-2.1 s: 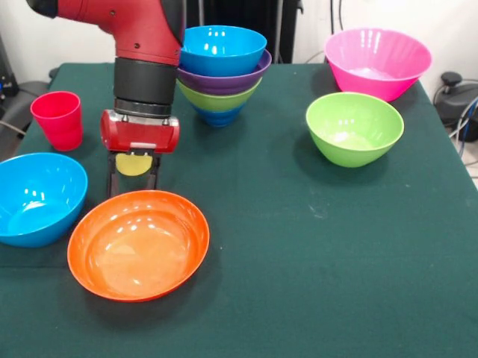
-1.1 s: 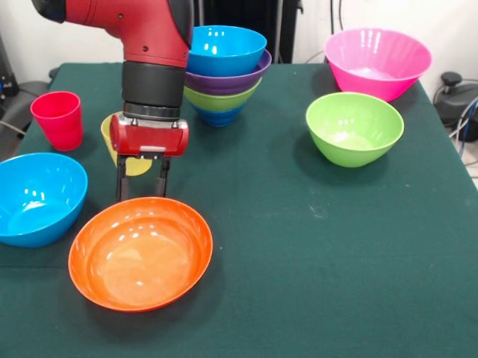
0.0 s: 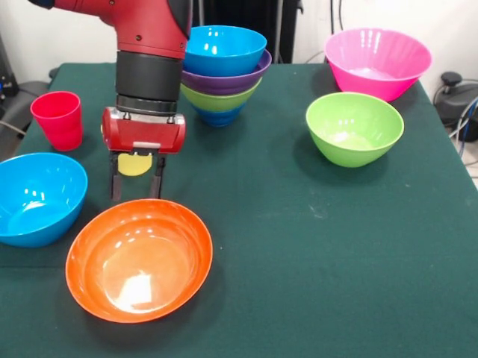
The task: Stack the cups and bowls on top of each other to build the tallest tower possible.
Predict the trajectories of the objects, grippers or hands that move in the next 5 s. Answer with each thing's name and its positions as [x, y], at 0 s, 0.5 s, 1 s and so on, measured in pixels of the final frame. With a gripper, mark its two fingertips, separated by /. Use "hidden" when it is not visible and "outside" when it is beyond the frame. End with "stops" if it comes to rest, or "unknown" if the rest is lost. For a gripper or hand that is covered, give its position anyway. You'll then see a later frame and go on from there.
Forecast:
orange bowl: [139, 261] [142, 263] [143, 263] [143, 263] [143, 263] [143, 263] [143, 263] [143, 262] [144, 260] [146, 254] [147, 249]
gripper: [153, 197]/[124, 197] [160, 199]/[130, 200] [174, 200]/[146, 202] [187, 202]/[160, 205] [193, 203]/[167, 207] [200, 204]/[176, 209] [202, 204]/[180, 210] [208, 204]/[188, 211] [215, 205]/[194, 212] [221, 205]/[201, 212] [224, 205]/[206, 212]

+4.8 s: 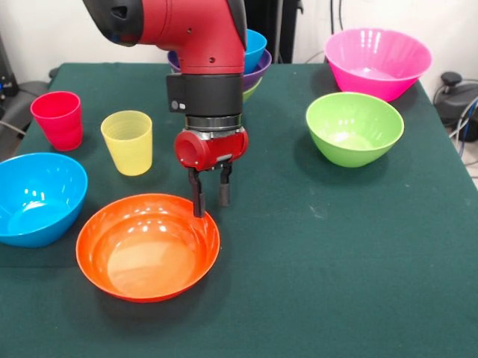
orange bowl: [148, 248] [146, 250] [146, 251] [146, 251] [146, 251] [146, 251] [146, 251] [108, 244] [113, 248] [113, 250] [108, 256]
large blue bowl: [32, 199] [32, 199] [32, 199] [32, 199] [32, 199] [32, 199] [32, 199] [29, 195] [25, 189] stops
gripper: [224, 204]/[206, 212] [222, 205]/[204, 212] [215, 204]/[196, 211] [200, 202]/[180, 209] [184, 205]/[165, 211] [173, 207]/[153, 212] [164, 205]/[144, 210] [156, 207]/[152, 208] [155, 208]/[155, 208] [156, 210]/[156, 210] [161, 222]/[161, 222]

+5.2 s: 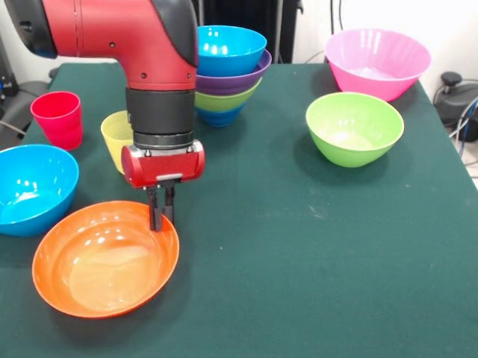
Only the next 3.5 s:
orange bowl: [105, 260] [124, 262] [137, 264] [145, 265] [149, 260] [156, 247] [167, 239] [173, 229]
gripper: [168, 227]/[168, 227] [190, 232]/[190, 232] [207, 237]/[207, 237] [210, 237]/[210, 237] [214, 228]/[214, 228] [219, 217]/[219, 217] [231, 212]/[231, 212] [234, 203]/[234, 203]

